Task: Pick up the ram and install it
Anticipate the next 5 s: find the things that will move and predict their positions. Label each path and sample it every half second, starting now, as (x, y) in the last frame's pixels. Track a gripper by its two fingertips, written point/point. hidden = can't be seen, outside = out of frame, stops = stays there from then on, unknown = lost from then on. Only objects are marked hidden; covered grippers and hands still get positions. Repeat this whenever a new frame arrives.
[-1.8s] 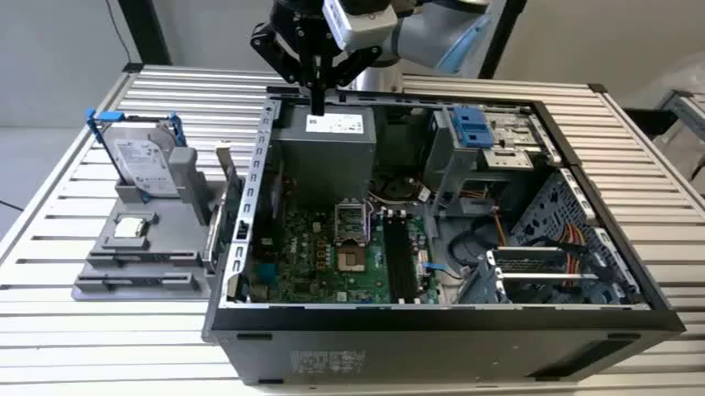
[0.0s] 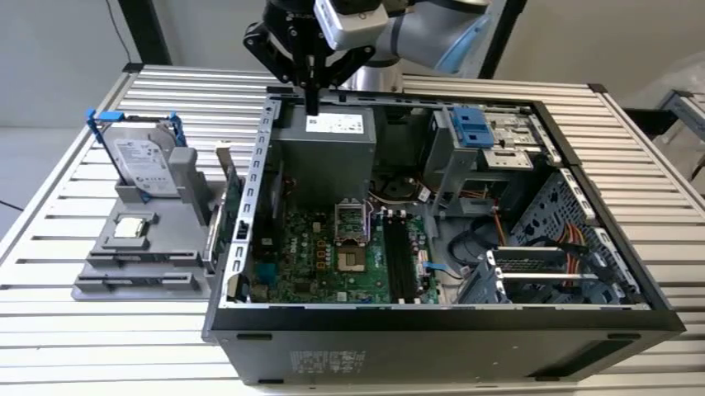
gripper: (313, 110)/(313, 110) (308, 110)/(308, 110) (303, 110)/(303, 110) (297, 110)/(297, 110) (289, 111)/(289, 111) (283, 111)/(283, 111) (277, 111)/(277, 111) (271, 111)/(271, 111) (266, 111)/(266, 111) (261, 111)/(261, 111) (255, 111)/(255, 111)

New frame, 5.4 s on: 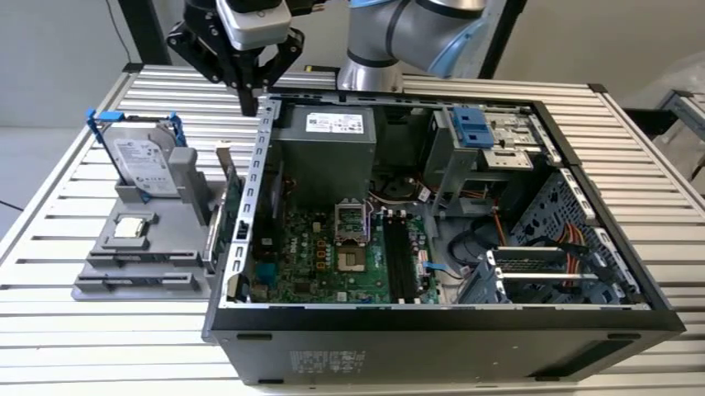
gripper: (251, 111)/(251, 111) (245, 111)/(245, 111) (240, 111)/(240, 111) (235, 111)/(235, 111) (229, 111)/(229, 111) (223, 111)/(223, 111) (216, 111)/(216, 111) (211, 111)/(211, 111) (205, 111)/(205, 111) (198, 111)/(198, 111) (192, 111)/(192, 111)

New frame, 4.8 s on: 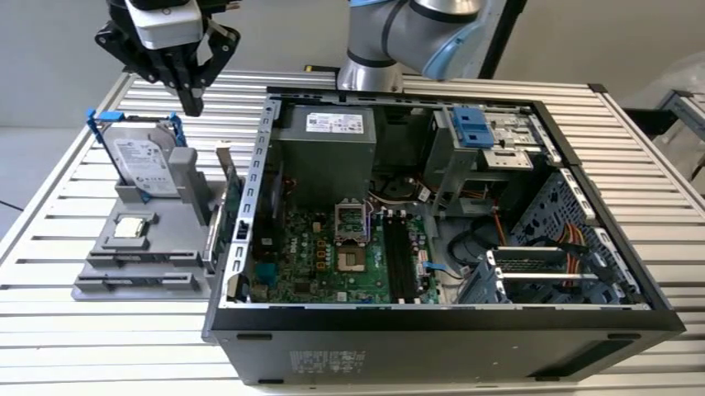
gripper: (194, 111)/(194, 111) (188, 111)/(188, 111) (181, 111)/(181, 111) (174, 111)/(174, 111) (167, 111)/(167, 111) (157, 110)/(157, 110) (148, 110)/(148, 110) (140, 110)/(140, 110) (132, 110)/(132, 110) (123, 110)/(123, 110) (114, 109)/(114, 109)

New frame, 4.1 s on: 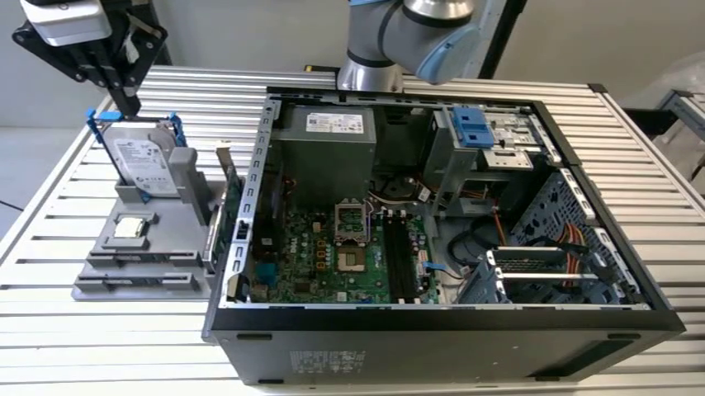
gripper: (130, 110)/(130, 110) (121, 110)/(121, 110) (112, 109)/(112, 109) (104, 109)/(104, 109) (101, 109)/(101, 109) (101, 110)/(101, 110) (99, 112)/(99, 112) (96, 116)/(96, 116) (94, 119)/(94, 119) (91, 123)/(91, 123) (90, 126)/(90, 126)

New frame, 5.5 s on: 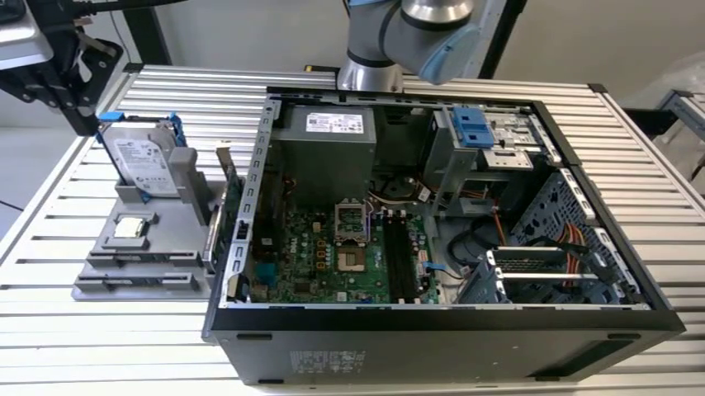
gripper: (89, 130)/(89, 130) (87, 135)/(87, 135) (84, 140)/(84, 140) (81, 145)/(81, 145) (77, 151)/(77, 151) (73, 157)/(73, 157) (69, 164)/(69, 164) stops

